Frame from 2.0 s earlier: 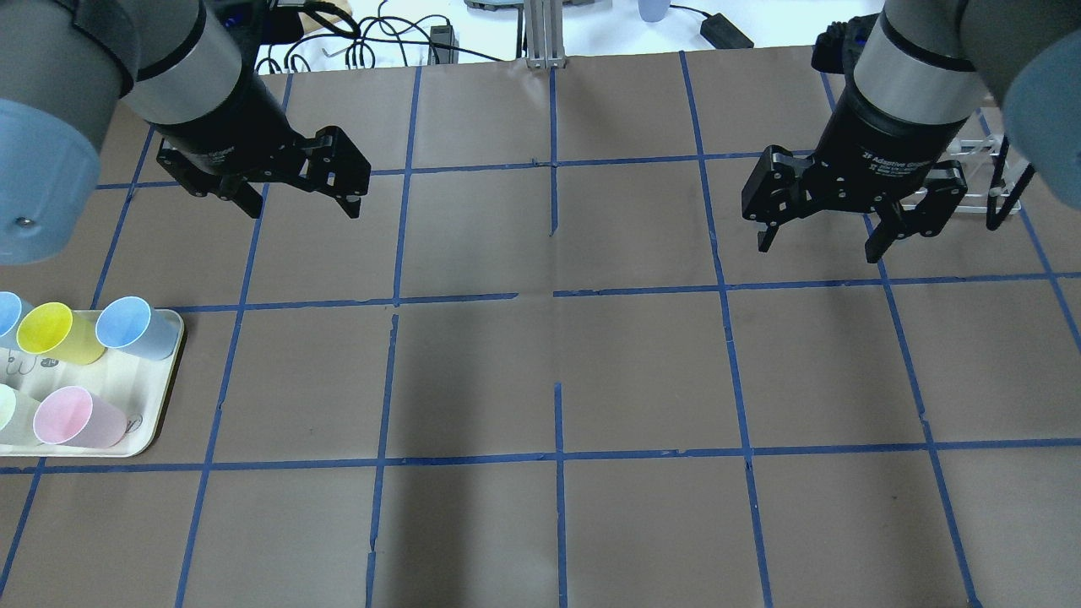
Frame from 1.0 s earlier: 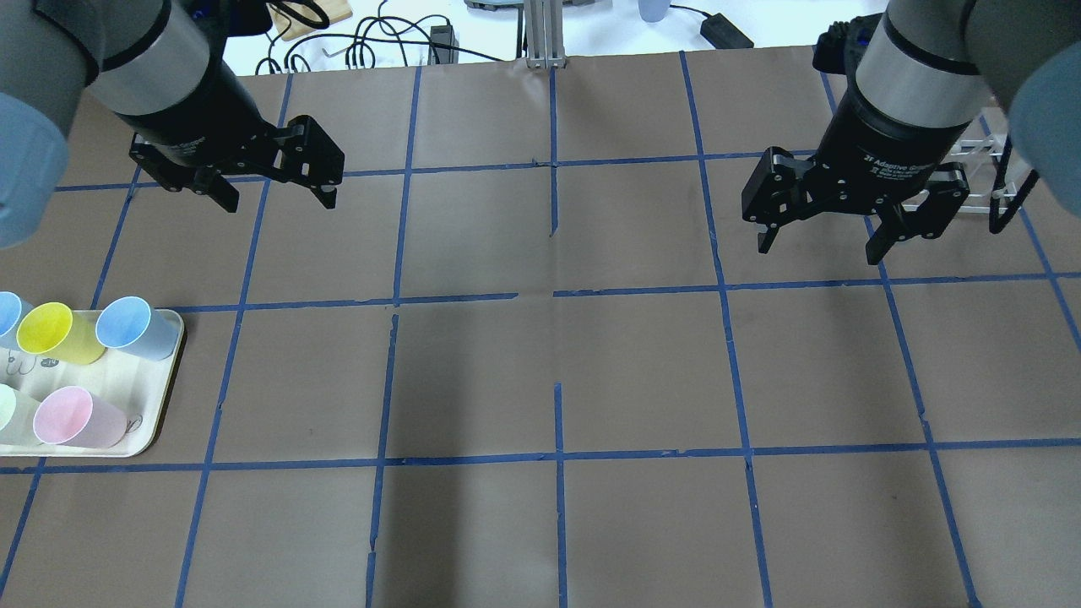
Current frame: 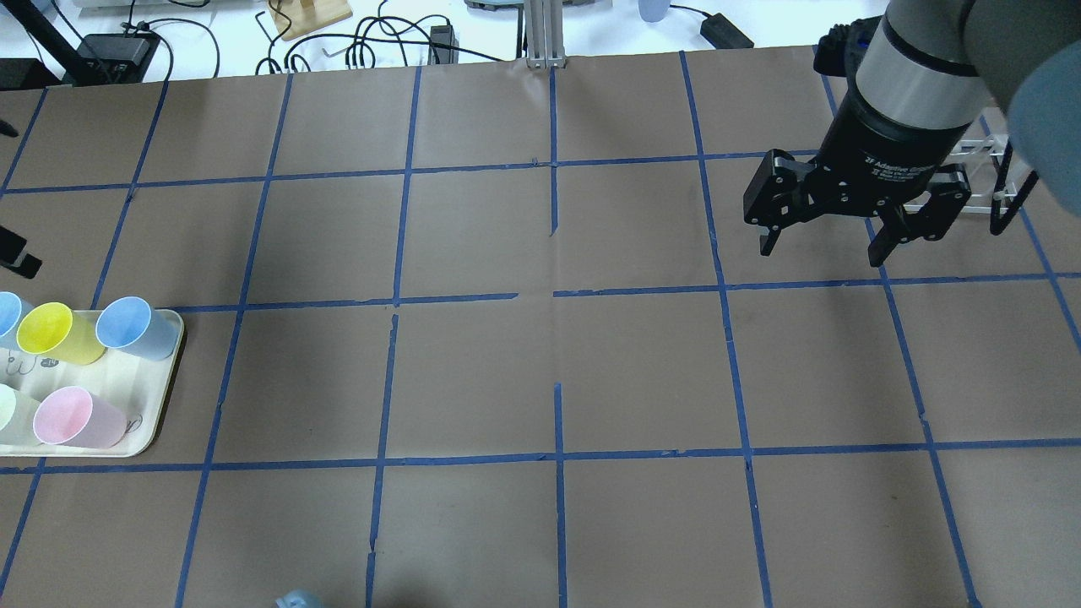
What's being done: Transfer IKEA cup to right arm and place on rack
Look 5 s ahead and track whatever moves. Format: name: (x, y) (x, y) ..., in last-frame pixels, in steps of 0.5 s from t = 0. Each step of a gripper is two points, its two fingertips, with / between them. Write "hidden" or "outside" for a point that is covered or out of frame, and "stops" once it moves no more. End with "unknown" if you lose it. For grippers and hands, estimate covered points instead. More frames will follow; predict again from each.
robot's left gripper: outside/(32, 269) outside outside outside outside outside outside outside outside outside outside
robot's right gripper: (769, 248)/(868, 258) (753, 246)/(848, 260) (702, 236)/(789, 259) (637, 189)/(711, 230) (614, 94)/(664, 169) (591, 63)/(624, 146) (581, 41)/(599, 131) (581, 28)/(588, 121) stops

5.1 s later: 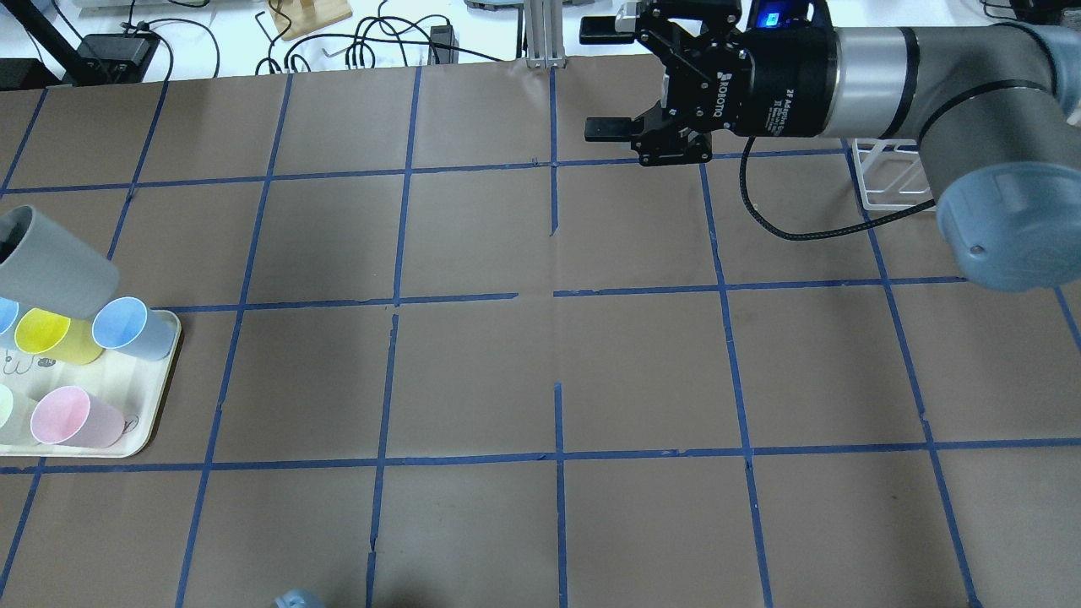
white plastic cup: (52, 263) (232, 229) (337, 166) (419, 124) (468, 122) (499, 123) (517, 123) (524, 124) (524, 126) (524, 124) (532, 110)
robot's left gripper: (25, 271)/(26, 271) (229, 247)/(230, 246) (337, 186)/(338, 183) (424, 152)/(423, 149) (476, 150)/(476, 148) (497, 155)/(496, 153) (520, 152)/(519, 149) (525, 154)/(524, 151) (525, 154)/(525, 152) (526, 157)/(525, 153) (515, 188)/(506, 118)
robot's right gripper: (581, 36)/(586, 126) (584, 32)/(588, 124) (586, 36)/(584, 129) (582, 48)/(579, 140) (572, 49)/(570, 146) (557, 53)/(557, 154) (541, 57)/(544, 163) (537, 60)/(541, 167) (528, 72)/(533, 158) (527, 71)/(531, 151) (531, 63)/(534, 144)

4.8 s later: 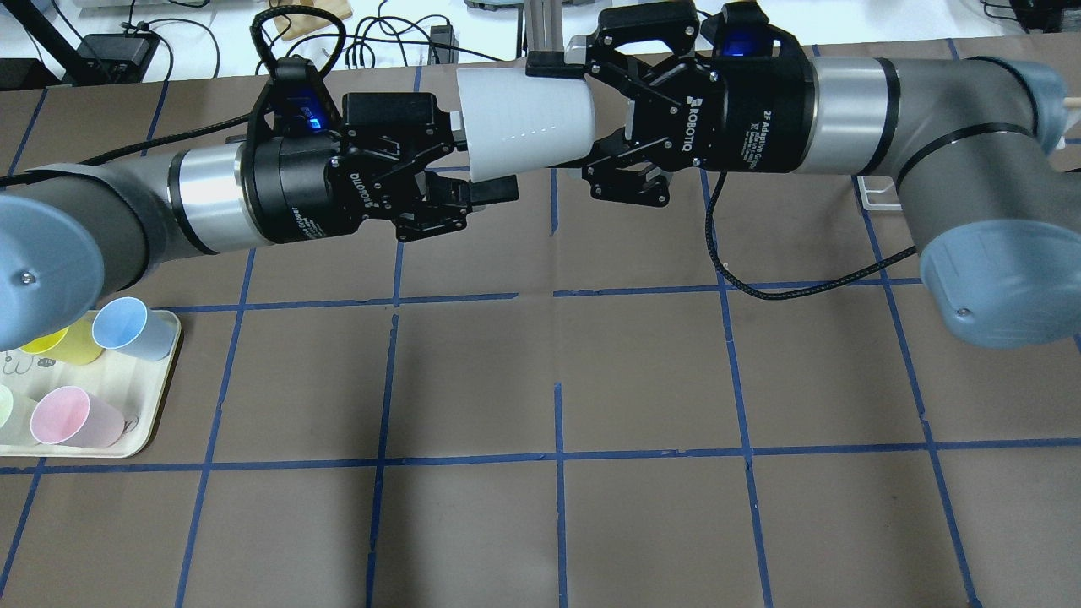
white plastic cup: (525, 120) (543, 92) (587, 72) (635, 96) (734, 157) (865, 190) (934, 165) (960, 141) (961, 136) (963, 130) (960, 140)
robot's left gripper: (522, 180)/(516, 132) (505, 189)/(493, 105) (428, 237)/(435, 154) (327, 307)/(376, 261) (271, 285)/(348, 268) (294, 239)/(376, 224) (272, 225)/(358, 211) (259, 222)/(348, 209) stops
robot's right gripper: (528, 70)/(532, 150) (548, 39)/(545, 124) (600, 7)/(589, 94) (630, 54)/(636, 127) (717, 120)/(759, 166) (839, 170)/(900, 175) (902, 148)/(960, 133) (943, 127)/(996, 110) (951, 114)/(1001, 98) (942, 117)/(990, 102) (936, 127)/(982, 112)

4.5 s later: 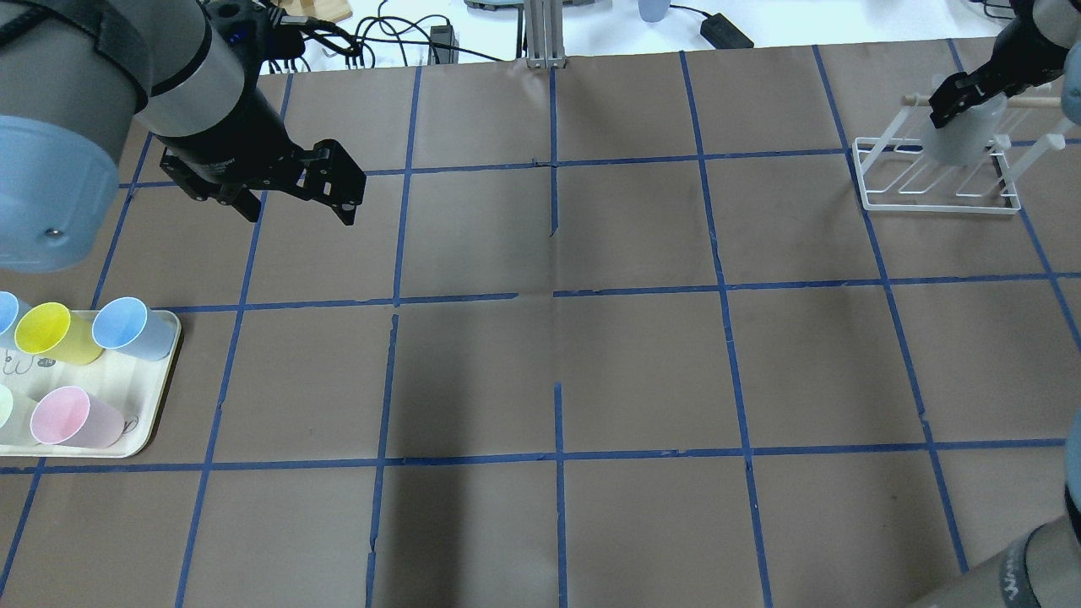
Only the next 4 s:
white plastic cup: (963, 130) (959, 141) (956, 151) (947, 163) (939, 169) (937, 171) (937, 171) hidden hidden
robot's right gripper: (942, 118)/(990, 103) (935, 129)/(981, 113) (935, 142)/(980, 127) (924, 151)/(980, 133) (926, 152)/(986, 133) (941, 146)/(1009, 132) (902, 160)/(984, 154) (815, 196)/(905, 189) (777, 229)/(871, 224)

